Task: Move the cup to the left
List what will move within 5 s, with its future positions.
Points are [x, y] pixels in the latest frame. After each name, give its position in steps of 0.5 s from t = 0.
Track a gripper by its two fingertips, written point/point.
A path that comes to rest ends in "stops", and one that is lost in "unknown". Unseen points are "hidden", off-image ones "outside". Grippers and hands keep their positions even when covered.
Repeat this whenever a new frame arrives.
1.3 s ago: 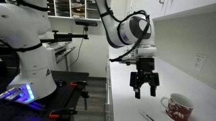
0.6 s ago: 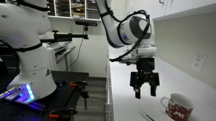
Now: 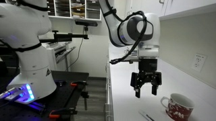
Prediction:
red patterned mug: [179, 108] [179, 108] [180, 108] [180, 108] [181, 109] [175, 105] [160, 95] [146, 85] [139, 82] [136, 82] [135, 83]
gripper: [139, 97]/[154, 94] [154, 99]/[169, 92] [166, 105]/[180, 97] [176, 114]/[181, 111] [179, 116]/[181, 115] [166, 108]/[168, 107] [148, 95]/[149, 94] [141, 86]/[141, 85] [134, 84]/[135, 84] [133, 85]/[133, 85] [131, 87]/[133, 85]

